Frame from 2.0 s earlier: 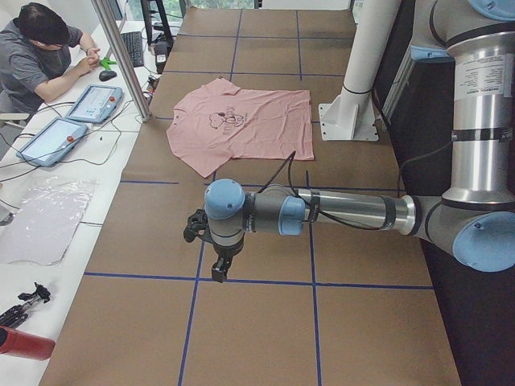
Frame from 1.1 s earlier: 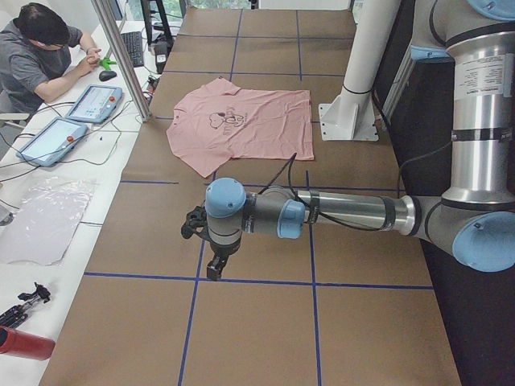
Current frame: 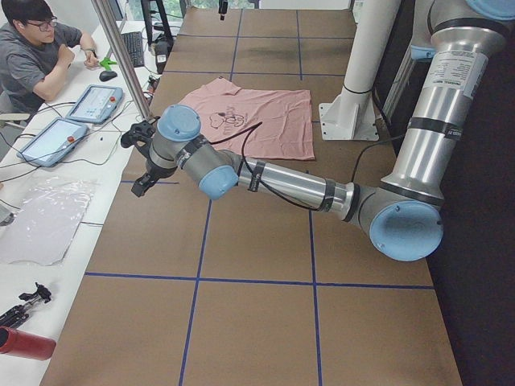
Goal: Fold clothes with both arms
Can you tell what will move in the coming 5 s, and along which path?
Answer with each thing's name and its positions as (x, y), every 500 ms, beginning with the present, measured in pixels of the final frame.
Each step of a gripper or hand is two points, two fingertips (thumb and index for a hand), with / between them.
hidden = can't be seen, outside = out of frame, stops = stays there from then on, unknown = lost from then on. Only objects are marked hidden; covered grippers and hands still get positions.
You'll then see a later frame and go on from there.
hand on the left: (64, 46)/(68, 47) (50, 44)/(56, 45) (50, 45)/(57, 45) stops
robot's left gripper: (142, 193)/(164, 174) (166, 175)/(185, 159) stops
robot's right gripper: (222, 22)/(220, 16) (212, 45)/(212, 39) (210, 69)/(212, 63) (214, 79)/(216, 73) (216, 81)/(218, 76) (217, 81)/(218, 76) (217, 80)/(218, 78) (216, 78)/(216, 78) (213, 78)/(213, 78) (208, 89)/(208, 89) (207, 95)/(208, 94)

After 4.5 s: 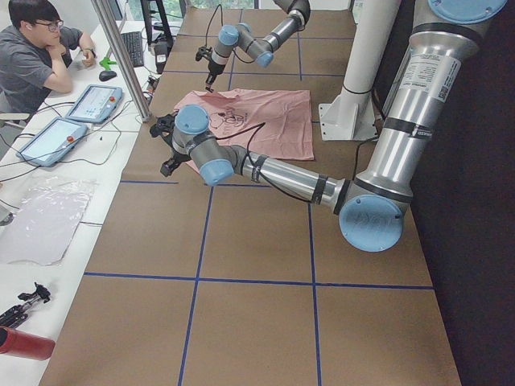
hand on the left: (53, 45)/(60, 45) (54, 45)/(61, 45) (54, 46)/(62, 46) (53, 45)/(60, 44) (51, 43)/(57, 41) (48, 41)/(53, 38) stops
robot's left gripper: (169, 173)/(188, 157) (170, 173)/(188, 157) (178, 173)/(193, 156) (196, 171)/(202, 157) (207, 176)/(210, 165) (206, 178)/(208, 169) (204, 180)/(206, 172) (205, 174)/(205, 174) (205, 151)/(205, 151) (208, 128)/(208, 128) (211, 125)/(211, 121)
robot's right gripper: (208, 90)/(208, 90) (207, 96)/(208, 94) (203, 89)/(207, 79) (211, 63)/(211, 55) (214, 58)/(213, 51) stops

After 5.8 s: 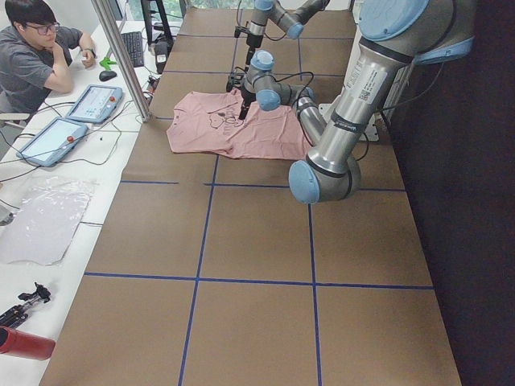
hand on the left: (47, 43)/(51, 39) (46, 43)/(51, 39) (46, 43)/(51, 39) (46, 43)/(51, 39) (46, 43)/(51, 39) (46, 43)/(51, 39) (46, 43)/(51, 39) (45, 42)/(50, 38) (45, 41)/(50, 36) (40, 40)/(42, 34) (32, 40)/(26, 34)
robot's left gripper: (241, 119)/(246, 104) (275, 124)/(278, 107) (302, 143)/(301, 128) (312, 156)/(310, 144) (312, 160)/(311, 149) (313, 161)/(311, 152) (313, 159)/(312, 154) stops
robot's right gripper: (248, 72)/(249, 66) (286, 81)/(288, 75) (298, 84)/(301, 78) stops

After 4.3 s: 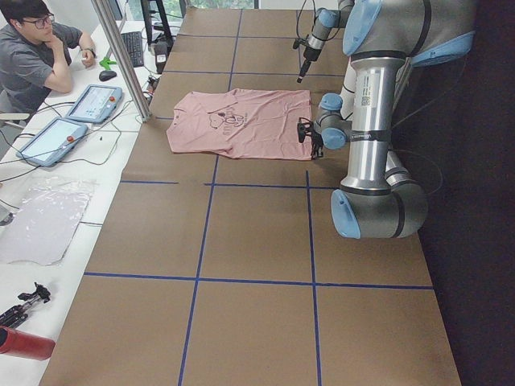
hand on the left: (44, 40)/(50, 35) (36, 40)/(34, 34) (28, 39)/(18, 34) (30, 41)/(20, 35) (32, 42)/(21, 36) stops
robot's left gripper: (313, 159)/(312, 156) (313, 160)/(312, 156) (313, 160)/(313, 156) (313, 158)/(313, 157) (313, 154)/(313, 154) (313, 151)/(312, 151) stops
robot's right gripper: (298, 83)/(301, 77) (298, 83)/(301, 77) (298, 83)/(301, 77) (298, 83)/(301, 77) (299, 86)/(302, 80) (303, 92)/(306, 86) (304, 95)/(306, 89) stops

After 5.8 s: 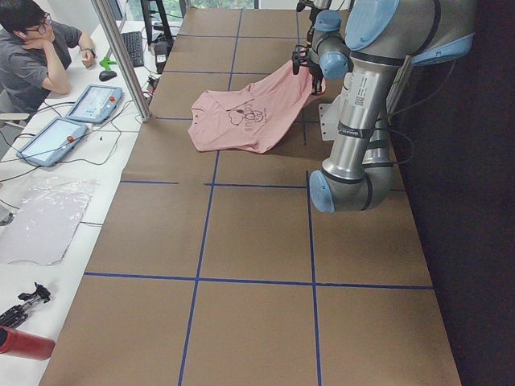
pink printed T-shirt: (252, 113) (249, 115) (241, 118) (236, 119) (231, 118) stops
robot's left gripper: (313, 95)/(313, 95) (293, 95)/(293, 95) (255, 112)/(255, 112) (232, 121)/(232, 121) (205, 137)/(205, 136) (182, 151)/(187, 145) (191, 150)/(201, 137) (230, 149)/(236, 133) (253, 152)/(257, 137) (258, 151)/(261, 141) (260, 152)/(262, 143)
robot's right gripper: (308, 50)/(308, 50) (295, 50)/(296, 50) (258, 56)/(258, 56) (232, 64)/(232, 64) (212, 75)/(212, 75) (197, 80)/(201, 75) (203, 77)/(207, 68) (212, 73)/(215, 65) stops

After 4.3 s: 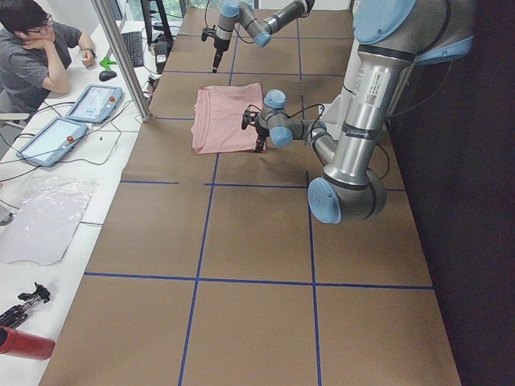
pink printed T-shirt: (229, 118) (229, 118) (229, 118) (229, 118) (224, 126) (218, 134) (213, 139) (208, 142) (204, 146) stops
robot's left gripper: (256, 152)/(260, 138) (259, 151)/(261, 142) (261, 151)/(263, 143) (263, 149)/(263, 148) (255, 154)/(255, 154) (209, 172)/(209, 171) (168, 173)/(168, 173) (157, 174)/(159, 172) (158, 169)/(170, 157) stops
robot's right gripper: (215, 73)/(217, 65) (215, 73)/(217, 65) (215, 73)/(218, 65) (215, 74)/(218, 65) (216, 74)/(219, 66) (217, 76)/(219, 67) (217, 76)/(220, 68) (217, 77)/(220, 69) (211, 90)/(216, 82) (207, 107)/(214, 100) (217, 116)/(222, 109)

